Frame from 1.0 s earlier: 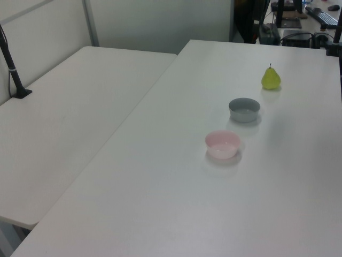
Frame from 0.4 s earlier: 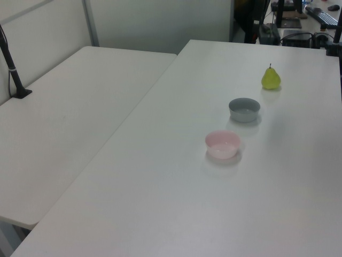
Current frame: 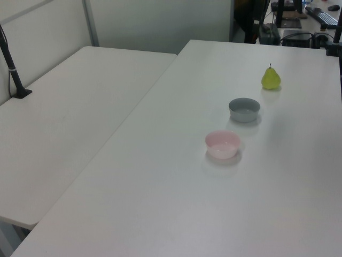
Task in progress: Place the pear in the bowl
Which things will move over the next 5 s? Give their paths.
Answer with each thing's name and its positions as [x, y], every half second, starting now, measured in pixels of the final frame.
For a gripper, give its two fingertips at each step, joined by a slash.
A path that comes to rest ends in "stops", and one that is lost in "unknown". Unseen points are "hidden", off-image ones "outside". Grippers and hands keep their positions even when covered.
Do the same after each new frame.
green pear: [271, 79] [271, 79] [271, 79] [271, 79] [271, 79] [271, 79] [271, 79] [271, 79] [271, 79] [270, 69] [266, 46]
gripper: [260, 24]/[255, 31] [260, 24]/[256, 31] [262, 21]/[258, 28] [268, 18]/[268, 27] [270, 35]/[270, 45] [272, 56]/[272, 66] [271, 68]/[270, 78] [272, 71]/[272, 81] [271, 75]/[271, 82] [270, 68]/[270, 76] [268, 37]/[268, 43]

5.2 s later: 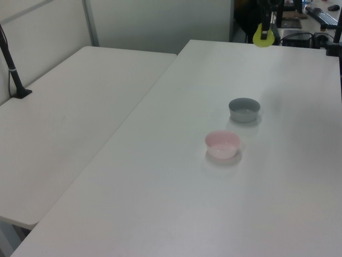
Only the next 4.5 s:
green pear: [263, 36] [249, 38] [230, 59] [220, 98] [217, 124] [219, 134] [221, 139] stops
gripper: [263, 33]/[263, 39] [250, 35]/[248, 41] [231, 54]/[229, 61] [221, 94]/[219, 103] [218, 119]/[216, 128] [220, 129]/[218, 139] [220, 131]/[218, 141] [222, 121]/[217, 135] [232, 78]/[224, 90] [261, 35]/[249, 44]

